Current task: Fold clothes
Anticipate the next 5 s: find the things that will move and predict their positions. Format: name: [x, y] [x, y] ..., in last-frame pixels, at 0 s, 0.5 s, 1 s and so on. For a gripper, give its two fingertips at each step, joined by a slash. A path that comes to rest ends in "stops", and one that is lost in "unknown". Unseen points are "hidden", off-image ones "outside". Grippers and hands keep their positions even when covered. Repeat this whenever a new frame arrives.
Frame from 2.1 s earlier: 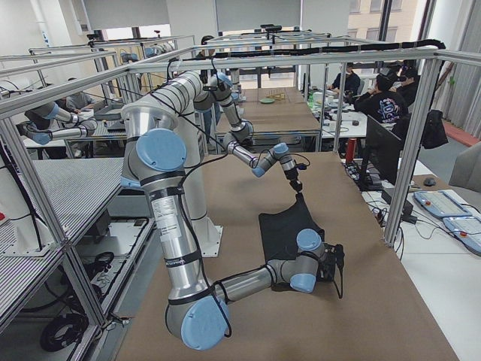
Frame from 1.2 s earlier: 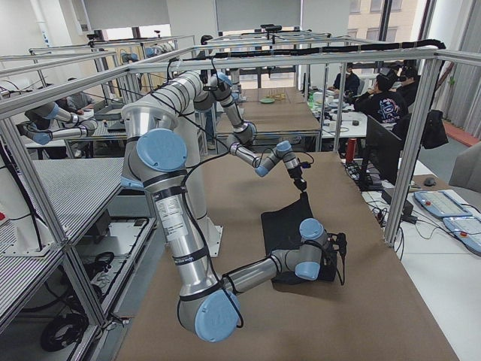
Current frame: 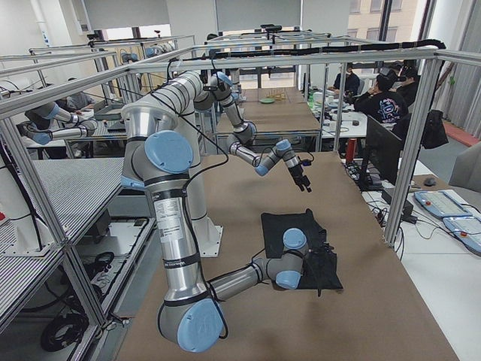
black t-shirt: [300, 250] [300, 250] [300, 250] [300, 250] [299, 250] [297, 250] [283, 248] [271, 247] stops
left gripper: [319, 279]/[322, 273] [297, 285]/[301, 279] [284, 288]/[288, 283] [277, 290]/[280, 285] [273, 286]/[275, 282] [269, 280]/[271, 277] [252, 269]/[254, 267] [240, 261]/[243, 258] [249, 262]/[253, 257] [259, 262]/[263, 256] [268, 260]/[271, 255]
right gripper: [303, 191]/[310, 191] [302, 189]/[310, 190] [302, 189]/[310, 190] [303, 189]/[310, 190] [303, 189]/[311, 190] [304, 189]/[311, 190] [303, 188]/[311, 189] [301, 189]/[309, 190] [296, 192]/[303, 193] [286, 196]/[292, 197] [271, 201]/[276, 202]

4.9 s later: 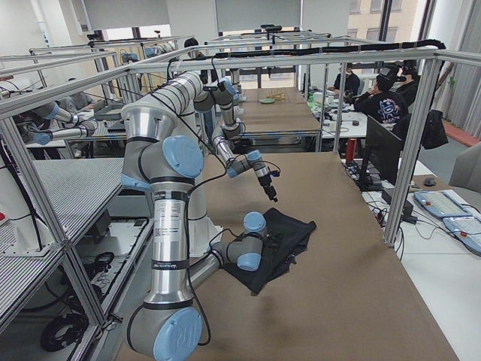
black t-shirt: [271, 247] [271, 247] [271, 247] [271, 247] [271, 246] [271, 246] [273, 245] [280, 243] [288, 242] [296, 244] [298, 246]
right gripper: [271, 200]/[277, 202] [271, 203]/[275, 204] [270, 207]/[274, 207] [270, 210]/[273, 210] [271, 208]/[274, 207] [272, 205]/[274, 204] [277, 203]/[280, 202] [294, 204]/[297, 203] [312, 206]/[315, 205] [330, 212]/[332, 211] [336, 210]/[342, 212]

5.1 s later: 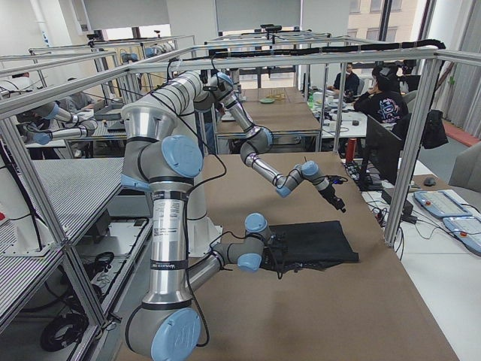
left gripper: [272, 261]/[276, 256] [282, 258]/[286, 254] [293, 256]/[296, 252] [304, 255]/[306, 251] [303, 258]/[305, 254] [302, 260]/[304, 256] [302, 261]/[305, 258] [303, 262]/[305, 259] [305, 263]/[307, 260] [308, 264]/[310, 260] [310, 264]/[313, 260]
right gripper: [338, 210]/[345, 212] [335, 202]/[344, 204] [333, 194]/[343, 197] stops

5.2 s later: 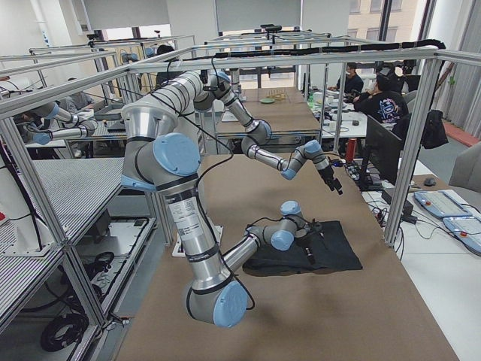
left gripper: [312, 264]/[315, 260] [308, 269]/[310, 265] [304, 273]/[306, 270] [298, 278]/[301, 275] [291, 273]/[294, 270] [283, 264]/[287, 260] [275, 254]/[280, 251] [273, 261]/[277, 258] [272, 272]/[277, 270] [271, 280]/[275, 277] [269, 271]/[273, 268]

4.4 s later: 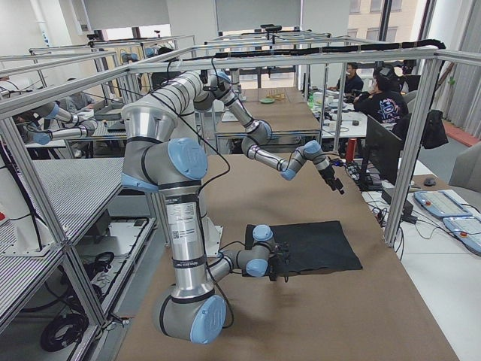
left gripper: [271, 281]/[276, 279] [269, 272]/[273, 270] [266, 264]/[270, 261] [255, 266]/[259, 263] [249, 267]/[253, 264] [246, 268]/[249, 266] [244, 268]/[247, 267] [245, 264]/[247, 262] [246, 260]/[247, 259] stops
right gripper: [334, 190]/[343, 193] [334, 190]/[343, 194] [334, 190]/[343, 194] [333, 190]/[342, 194] [333, 191]/[342, 195] [333, 191]/[342, 196] [332, 192]/[340, 196] [326, 191]/[335, 194] [313, 194]/[321, 196] [285, 206]/[293, 207] [267, 214]/[274, 215]

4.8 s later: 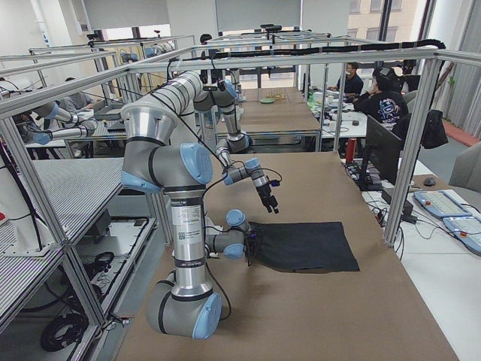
black t-shirt: [301, 247] [301, 247] [301, 247] [301, 247] [301, 247] [295, 246] [288, 246] [281, 245] [286, 245] [294, 245] [302, 244]
left gripper: [247, 258]/[248, 256] [247, 257]/[248, 256] [247, 257]/[249, 255] [248, 257]/[249, 255] [248, 256]/[250, 254] [244, 252]/[246, 250] [240, 247]/[242, 246] [236, 243]/[237, 241] [251, 242]/[252, 241] [269, 242]/[271, 241] [287, 242]/[289, 241]
right gripper: [270, 212]/[277, 213] [263, 216]/[270, 217] [257, 219]/[263, 221] [251, 223]/[256, 224] [250, 221]/[253, 221] [248, 215]/[250, 215] [246, 209]/[248, 209] [244, 203]/[246, 203] [260, 202]/[263, 202] [280, 202]/[283, 202] [300, 202]/[302, 202]

